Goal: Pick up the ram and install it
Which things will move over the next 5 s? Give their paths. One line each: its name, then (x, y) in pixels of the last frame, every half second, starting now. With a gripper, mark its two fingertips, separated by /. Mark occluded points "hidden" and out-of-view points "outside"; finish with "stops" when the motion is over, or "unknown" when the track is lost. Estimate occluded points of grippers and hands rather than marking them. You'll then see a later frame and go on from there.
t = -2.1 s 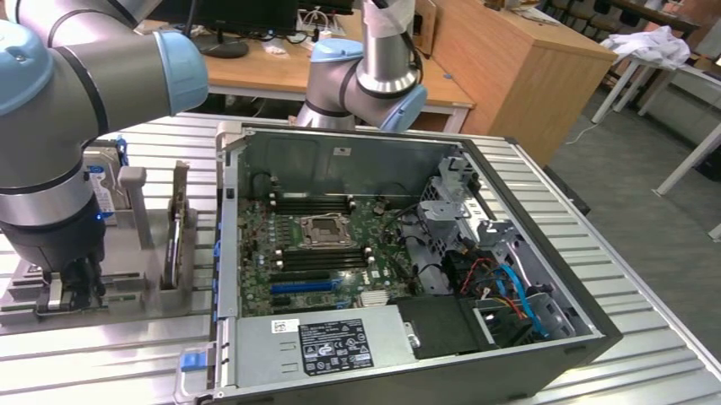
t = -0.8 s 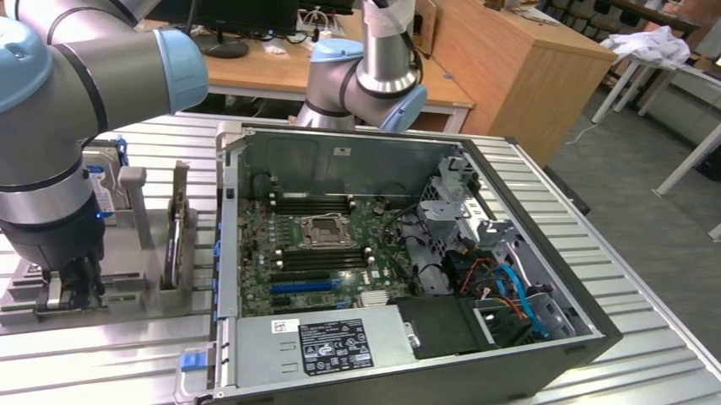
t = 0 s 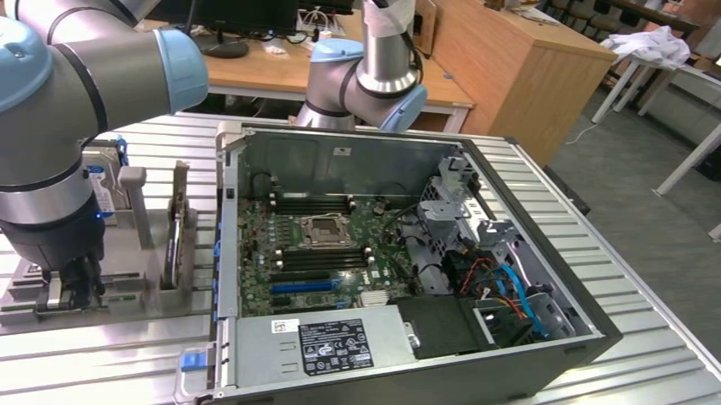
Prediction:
green RAM stick: (68, 306) (68, 305) (68, 305) (67, 304) (66, 301) (64, 297) (62, 293) (60, 289) (58, 282) (55, 274) (51, 265)
gripper: (94, 295)/(91, 304) (93, 299)/(92, 300) (93, 299)/(92, 300) (93, 299)/(92, 300) (92, 297)/(91, 298) (90, 293)/(90, 294) (88, 287)/(87, 288) (85, 280)/(85, 282) (82, 273)/(82, 275) (79, 265)/(79, 266) (76, 256)/(75, 257)

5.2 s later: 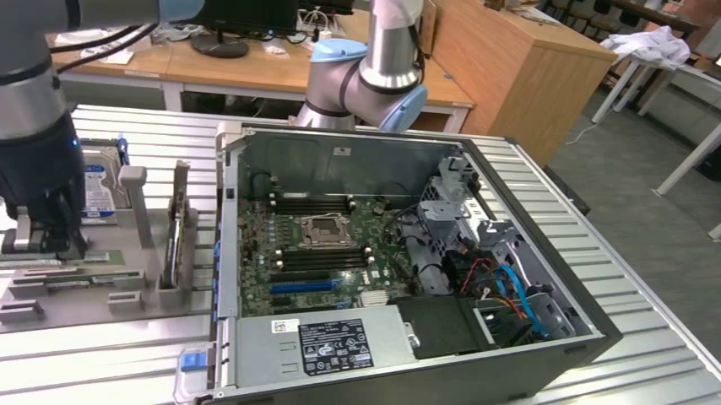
green RAM stick: (50, 261) (47, 254) (45, 247) (43, 240) (41, 233) (39, 228) (38, 223) (36, 218) (35, 215) (34, 212) (33, 208)
gripper: (74, 253)/(74, 254) (71, 244)/(71, 245) (69, 237)/(68, 238) (67, 231)/(66, 232) (64, 224)/(64, 225) (63, 220)/(63, 221) (62, 216)/(61, 217) (61, 213)/(60, 214) (60, 209)/(59, 210) (59, 204)/(58, 205) (57, 201)/(57, 202)

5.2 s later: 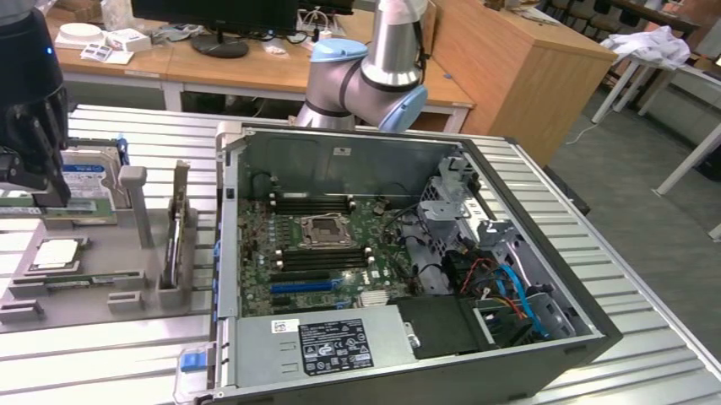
green RAM stick: (33, 207) (32, 205) (32, 203) (32, 200) (33, 198) (34, 196) (34, 194) (40, 192) (52, 192) (66, 193) (80, 194)
gripper: (57, 200)/(56, 201) (56, 197)/(56, 199) (56, 195)/(55, 197) (55, 193)/(54, 194) (53, 188)/(53, 190) (52, 185)/(52, 187) (54, 185)/(53, 186) (66, 185)/(65, 187) (82, 186)/(81, 187) (97, 186)/(97, 187) (110, 186)/(109, 188)

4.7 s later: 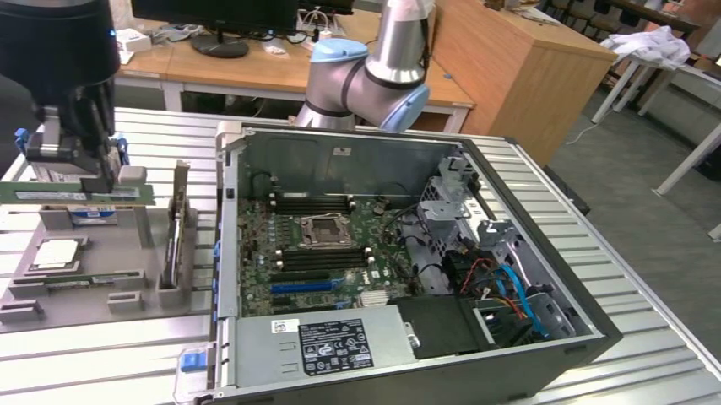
green RAM stick: (72, 194) (85, 194) (97, 194) (109, 194) (122, 194) (134, 194) (146, 194) (159, 194) (171, 194) (183, 194) (196, 194)
gripper: (102, 186)/(102, 187) (114, 186)/(114, 188) (123, 186)/(123, 187) (137, 186)/(137, 187) (152, 186)/(151, 187) (163, 187)/(163, 188) (174, 187)/(174, 188) (185, 187)/(184, 188) (195, 187)/(195, 188) (207, 187)/(207, 189) (220, 188)/(220, 189)

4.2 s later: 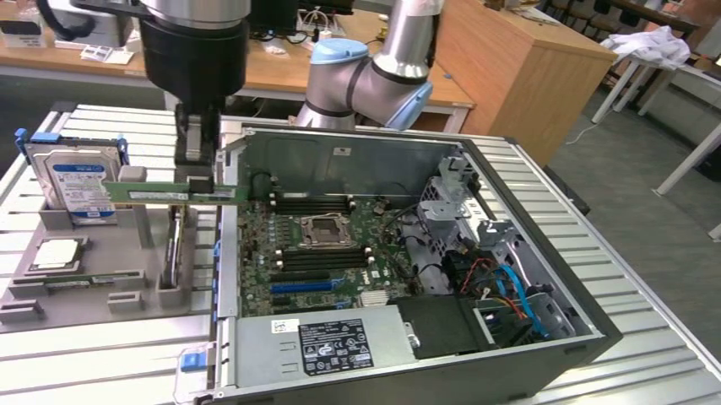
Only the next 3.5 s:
green RAM stick: (176, 194) (188, 194) (201, 194) (214, 194) (226, 195) (236, 195) (245, 195) (251, 195)
gripper: (200, 187)/(200, 188) (212, 188)/(212, 189) (224, 188)/(224, 189) (236, 188)/(236, 189) (248, 188)/(248, 189) (259, 189)/(259, 190) (269, 189)/(269, 190) (278, 189)/(278, 190)

